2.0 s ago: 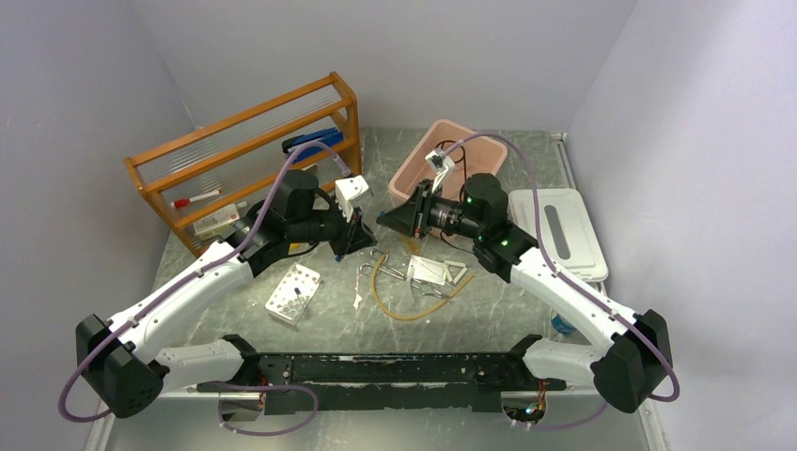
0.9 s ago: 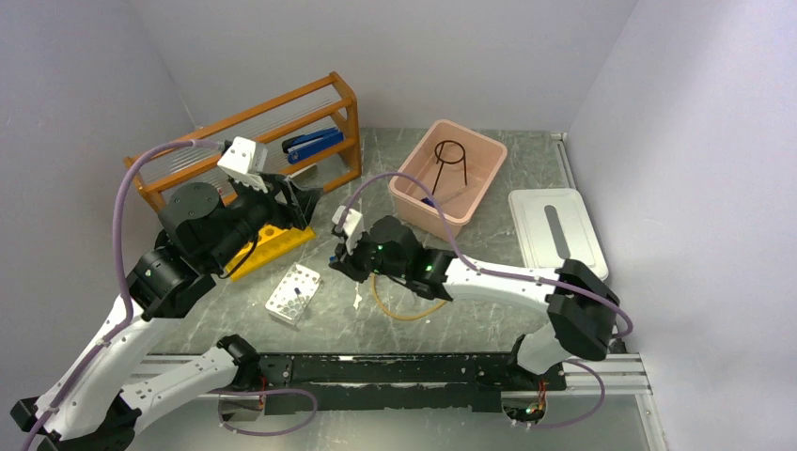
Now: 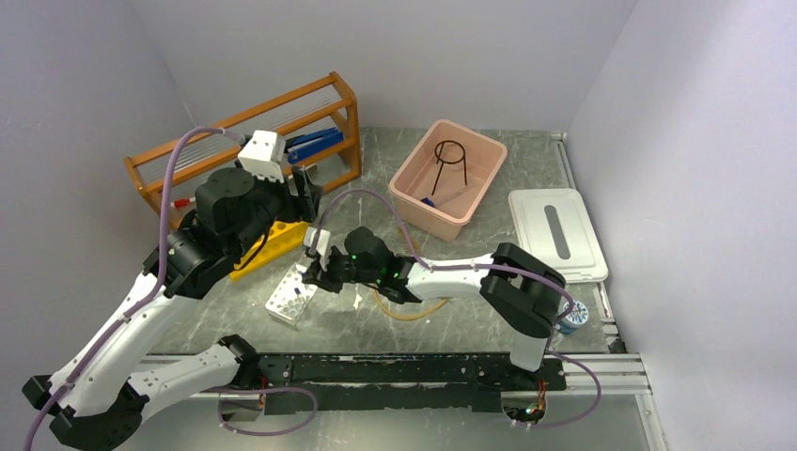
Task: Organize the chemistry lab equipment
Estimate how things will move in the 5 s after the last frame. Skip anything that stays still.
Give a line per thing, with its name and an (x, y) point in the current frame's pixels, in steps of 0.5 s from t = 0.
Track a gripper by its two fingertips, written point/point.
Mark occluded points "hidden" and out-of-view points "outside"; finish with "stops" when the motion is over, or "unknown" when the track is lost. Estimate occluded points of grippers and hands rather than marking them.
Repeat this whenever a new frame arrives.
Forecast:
robot's right gripper: (302, 279)/(303, 275) (299, 281)/(300, 276) (302, 280)/(303, 276) (300, 278)/(301, 274) (299, 280)/(300, 276) (298, 279)/(299, 275) (298, 280)/(299, 276) (300, 283)/(301, 279) (301, 286)/(302, 282) (301, 290)/(304, 279) (305, 279)/(314, 259)

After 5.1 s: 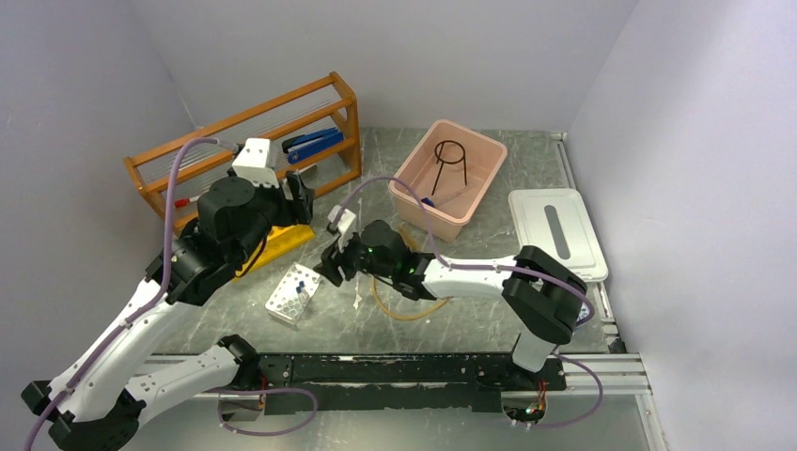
second blue-capped test tube: hidden hidden hidden hidden (352, 247) (352, 243) (359, 240) (359, 235) (353, 201) (346, 198) (341, 196)
robot's left gripper: (281, 186)/(314, 189) (267, 215)/(300, 214) (259, 217)/(293, 213) (254, 218)/(288, 213) (296, 213)/(332, 213) (328, 222)/(354, 221) (349, 227)/(356, 227) (353, 224)/(355, 224) (344, 183)/(345, 184) (336, 180)/(337, 180) (331, 183)/(332, 183)
robot's right gripper: (314, 268)/(326, 250) (335, 250)/(353, 249) (342, 250)/(357, 249) (353, 250)/(355, 250) (348, 248)/(349, 247) (354, 245)/(355, 243) (360, 245)/(361, 243) (353, 250)/(367, 228) (347, 219)/(354, 214) (354, 204)/(349, 203) (354, 198)/(353, 197)

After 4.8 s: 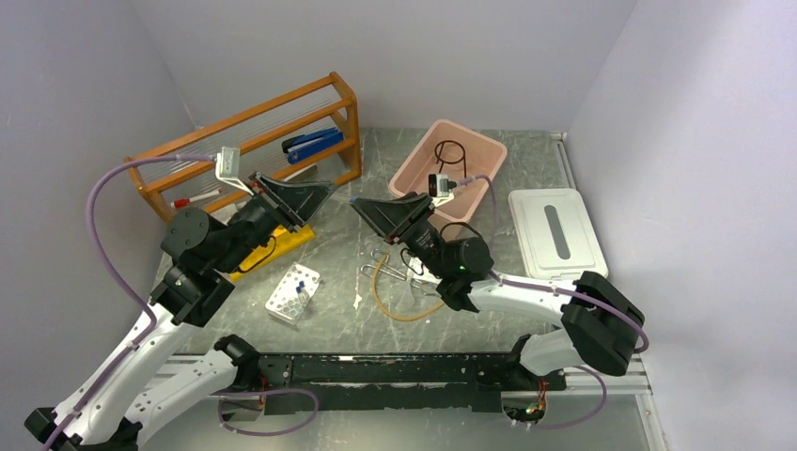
second blue-capped test tube: (341, 196) (341, 197) (327, 214) (308, 242) (297, 271) (303, 279) (304, 280) hidden (305, 282) stops
robot's left gripper: (331, 182)/(332, 182) (316, 183)/(329, 185) (235, 164)/(271, 162) (218, 169)/(260, 172) (208, 176)/(250, 178) (191, 179)/(234, 180) (191, 179)/(234, 179) (191, 179)/(234, 179) (191, 179)/(234, 179) (199, 182)/(241, 183) (202, 184)/(244, 184)
robot's right gripper: (355, 198)/(352, 198) (354, 196)/(354, 196) (346, 208)/(348, 205) (320, 249)/(321, 245) (310, 270)/(311, 265) (304, 276)/(304, 272) (305, 281)/(305, 277) (304, 283)/(305, 278) (304, 283)/(306, 265) (302, 276)/(310, 258) (300, 272)/(311, 259)

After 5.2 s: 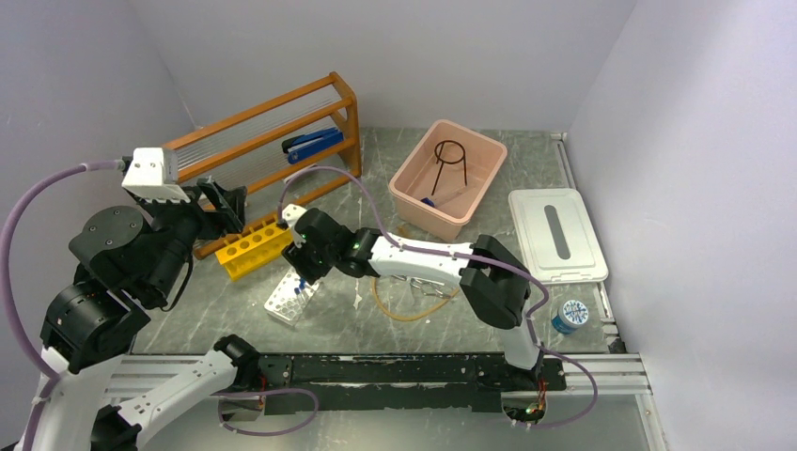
small clear glassware: hidden hidden hidden hidden hidden hidden (397, 248) (397, 248) (397, 248) (396, 246) (399, 209)
robot's left gripper: (203, 185)/(245, 185) (205, 185)/(246, 185) (205, 185)/(246, 185) (206, 186)/(248, 186) (207, 186)/(248, 186) (220, 193)/(261, 195) (289, 223)/(324, 231) (305, 224)/(336, 232) stops
robot's right gripper: (299, 273)/(312, 259) (297, 276)/(310, 262) (303, 269)/(313, 258) (307, 273)/(316, 262) (304, 276)/(313, 263) (316, 252)/(330, 239) (407, 252)/(426, 250) (399, 257)/(409, 255) (417, 265)/(427, 261) (418, 266)/(420, 264) (409, 243)/(409, 242)

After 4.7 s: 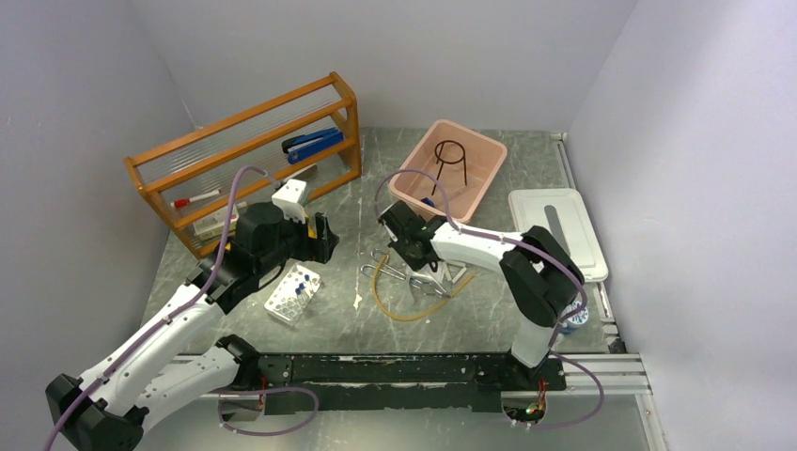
small clear glassware: (395, 245) (403, 183) hidden hidden (453, 187) (454, 192) stops
robot's left gripper: (306, 229)/(337, 237) (305, 228)/(336, 237) (302, 227)/(333, 234) (300, 225)/(330, 231) (303, 227)/(332, 233) (306, 227)/(332, 232) (310, 224)/(335, 228) (316, 202)/(341, 206) stops
robot's right gripper: (418, 261)/(418, 261) (406, 217)/(406, 216) (452, 146)/(453, 147) (469, 166)/(470, 166) (462, 187)/(463, 187) (461, 201)/(463, 202) (460, 190)/(468, 193) (423, 189)/(443, 187) (410, 248)/(425, 242) (407, 250)/(421, 244) (399, 243)/(405, 241)

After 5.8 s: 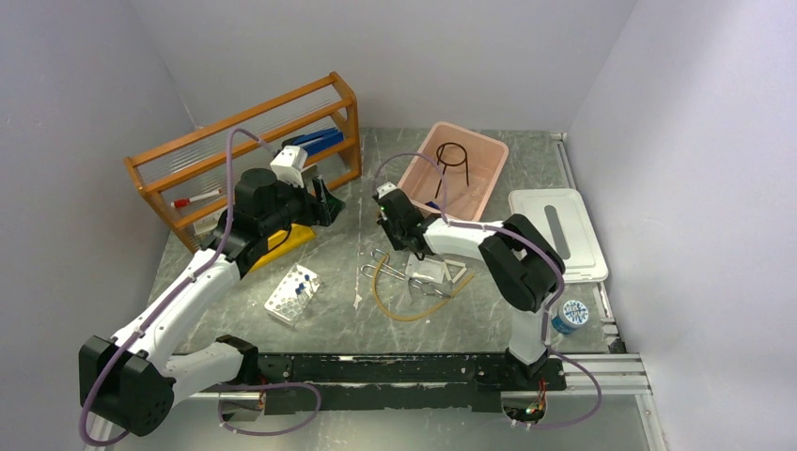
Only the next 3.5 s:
tan bristle tube brush: (387, 219) (371, 192) (409, 139) hidden hidden hidden (458, 199) hidden
robot's left gripper: (318, 199)/(343, 203) (318, 199)/(343, 203) (316, 197)/(342, 202) (316, 197)/(342, 202) (317, 199)/(342, 203) (317, 201)/(342, 205) (321, 204)/(345, 209) (340, 205)/(361, 213)
robot's right gripper: (396, 238)/(399, 237) (385, 219)/(385, 219) (403, 157)/(403, 157) (465, 165)/(465, 165) (467, 188)/(467, 188) (463, 193)/(469, 194) (462, 176)/(475, 179) (417, 252)/(434, 248)

